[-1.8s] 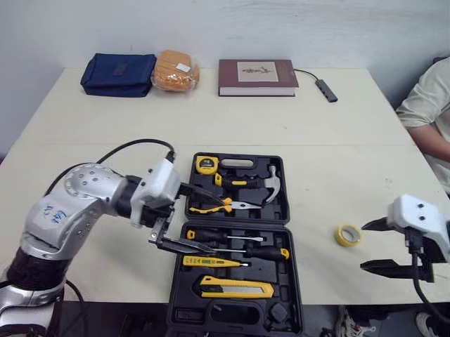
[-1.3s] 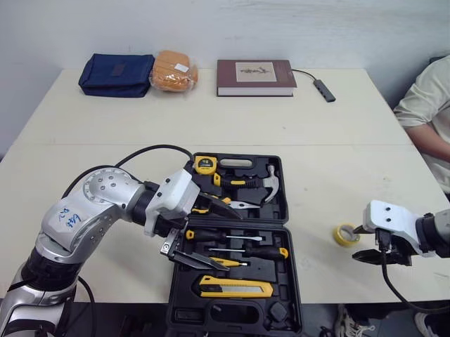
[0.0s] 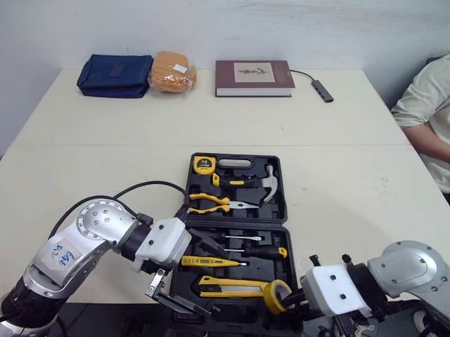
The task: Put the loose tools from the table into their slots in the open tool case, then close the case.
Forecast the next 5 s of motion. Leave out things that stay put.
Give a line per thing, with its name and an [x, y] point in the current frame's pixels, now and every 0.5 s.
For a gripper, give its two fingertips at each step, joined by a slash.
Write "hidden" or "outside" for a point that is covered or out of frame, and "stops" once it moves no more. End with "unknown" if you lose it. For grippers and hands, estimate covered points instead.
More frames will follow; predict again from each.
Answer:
yellow tape roll: [278, 297] [276, 302] [280, 305] [281, 309] [281, 310] stops
left gripper: [230, 256]/[212, 314] [230, 257]/[212, 314] [231, 255]/[214, 311] [232, 257]/[214, 313] [233, 260]/[214, 317] [234, 260]/[214, 317] [231, 258]/[212, 314] [235, 255]/[219, 312] [236, 251]/[218, 305] [233, 255]/[219, 312] [212, 240]/[204, 275]
right gripper: [281, 302]/[283, 309] [278, 305]/[281, 311] [281, 307]/[283, 312] [268, 304]/[270, 315] [267, 306]/[269, 312] [270, 306]/[271, 313] [273, 305]/[274, 312] [271, 305]/[273, 312] [271, 305]/[272, 312] [266, 315]/[267, 320] [276, 277]/[277, 282]

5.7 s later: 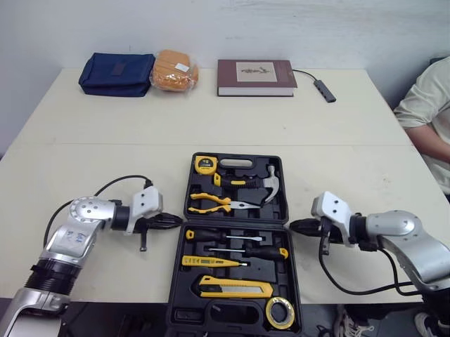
yellow tape roll: [280, 313] [280, 297] [281, 282] [281, 269] [282, 270] [283, 269] [281, 268] [286, 263] [288, 256] hidden hidden
black plastic tool case: [236, 244] [237, 234] [238, 225] [239, 217] [239, 217] [240, 216] [238, 216] [243, 211] [241, 208] [234, 213] [226, 218]
left gripper: [183, 220]/[181, 224] [178, 210]/[178, 216] [173, 201]/[175, 208] [173, 191]/[175, 198] [191, 175]/[190, 179] [199, 176]/[198, 180] [200, 178]/[198, 182] [201, 174]/[199, 178] [191, 175]/[193, 183] [161, 186]/[173, 201] [131, 196]/[153, 220]
right gripper: [290, 225]/[290, 227] [297, 216]/[296, 221] [305, 208]/[302, 215] [305, 196]/[302, 204] [274, 171]/[274, 175] [271, 177]/[271, 181] [274, 175]/[274, 179] [273, 172]/[273, 176] [281, 172]/[279, 181] [301, 179]/[294, 201] [321, 187]/[309, 222]

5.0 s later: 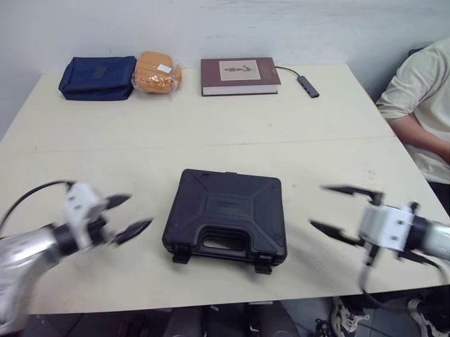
black plastic tool case: [226, 218] [235, 221] [235, 219] [235, 218] [243, 219] [247, 220] [248, 220] [245, 220] [245, 220] [243, 220] [240, 218]
left gripper: [131, 196]/[153, 220] [127, 191]/[141, 206] [171, 169]/[172, 174] [200, 162]/[199, 165] [203, 181]/[202, 184] [202, 192]/[201, 195] [255, 176]/[253, 179] [297, 194]/[295, 197] [297, 203]/[295, 206] stops
right gripper: [321, 187]/[309, 222] [322, 253]/[320, 275] [292, 277]/[291, 285] [274, 273]/[275, 277] [282, 248]/[282, 252] [294, 232]/[294, 235] [312, 227]/[313, 231] [311, 220]/[311, 223] [307, 217]/[308, 219] [301, 214]/[302, 217] [299, 211]/[300, 213]

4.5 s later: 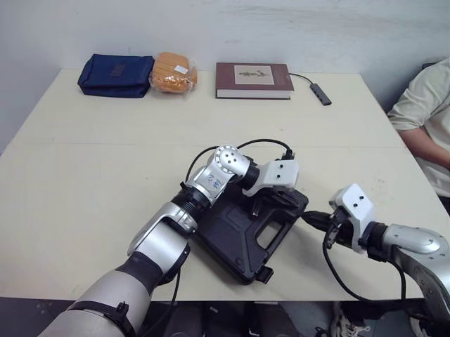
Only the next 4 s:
black plastic tool case: [243, 220] [240, 218] [232, 218] [238, 219] [245, 220] stops
left gripper: [300, 204]/[297, 206] [300, 201]/[297, 204] [295, 200]/[293, 203] [264, 195]/[262, 198] [246, 230]/[244, 233] [247, 259]/[244, 261] [249, 258]/[246, 261] [243, 252]/[241, 255] [238, 247]/[236, 251]
right gripper: [301, 214]/[302, 217] [299, 211]/[300, 213] [291, 209]/[292, 212] [318, 223]/[318, 226] [304, 256]/[304, 260] [280, 279]/[281, 284] [266, 274]/[267, 279] [277, 269]/[277, 274] [285, 265]/[285, 270]

